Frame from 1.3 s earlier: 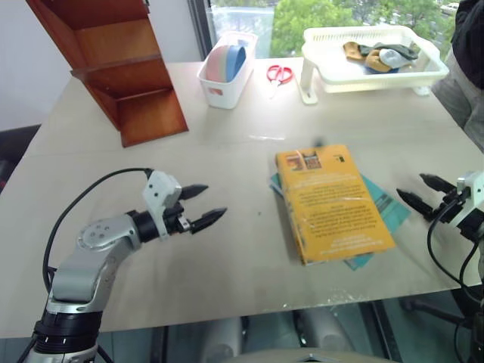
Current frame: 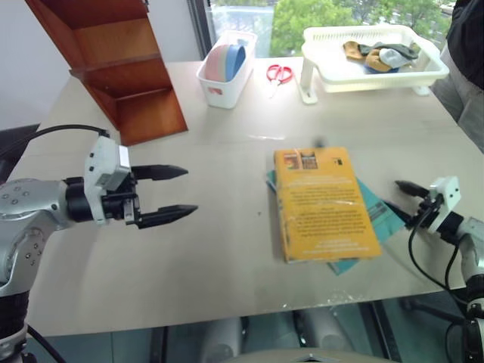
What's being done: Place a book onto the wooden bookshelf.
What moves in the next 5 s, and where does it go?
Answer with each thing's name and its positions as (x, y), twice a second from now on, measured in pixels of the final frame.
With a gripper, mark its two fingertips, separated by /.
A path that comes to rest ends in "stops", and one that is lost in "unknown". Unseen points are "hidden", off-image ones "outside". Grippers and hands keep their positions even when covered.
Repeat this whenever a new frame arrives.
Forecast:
yellow book: (321, 203) (296, 205) (288, 206) (287, 206) (278, 205) (277, 203) (280, 203) (286, 202) (294, 203) (298, 205) (301, 206)
teal book: (333, 205) (310, 208) (303, 209) (302, 209) (302, 209) (308, 209) (312, 209) (312, 209) (313, 209) (314, 210) (318, 210)
left gripper: (188, 172)/(198, 207) (188, 173)/(198, 208) (183, 176)/(193, 211) (180, 180)/(188, 217) (179, 185)/(186, 222) (194, 195)/(198, 219) (221, 205)/(224, 213) (241, 203)/(244, 201) (246, 201)/(249, 198) (248, 208)/(253, 205) (255, 212)/(261, 208)
right gripper: (395, 181)/(382, 200) (359, 173)/(347, 193) (366, 156)/(352, 181) (348, 168)/(342, 200) (320, 180)/(321, 216) (338, 172)/(340, 213) (376, 178)/(380, 226) (397, 184)/(399, 235) (402, 182)/(403, 232) stops

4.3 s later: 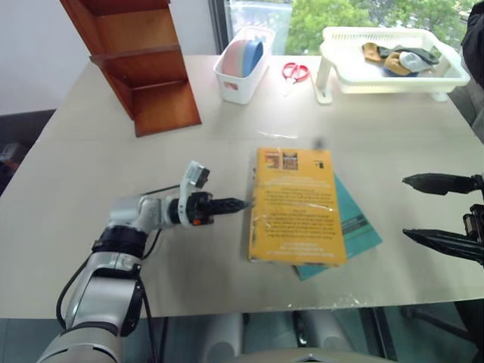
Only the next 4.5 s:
yellow book: (296, 205) (299, 206) (302, 206) (298, 188) (285, 115) (269, 45) (222, 20) (184, 18) (164, 29) (150, 35)
left gripper: (246, 206)/(250, 204) (253, 210)/(257, 207) (259, 215)/(265, 210) (254, 202)/(259, 200) (237, 140)/(242, 141) (224, 58)/(228, 66) (189, 25)/(194, 34) (158, 17)/(162, 27) (137, 21)/(140, 33) (111, 18)/(113, 36)
right gripper: (402, 180)/(402, 231) (402, 180)/(402, 232) (402, 181)/(401, 233) (401, 178)/(401, 229) (417, 147)/(417, 192) (449, 75)/(457, 107) (446, 67)/(461, 98) (443, 65)/(460, 96) (440, 69)/(454, 101) (439, 72)/(449, 104)

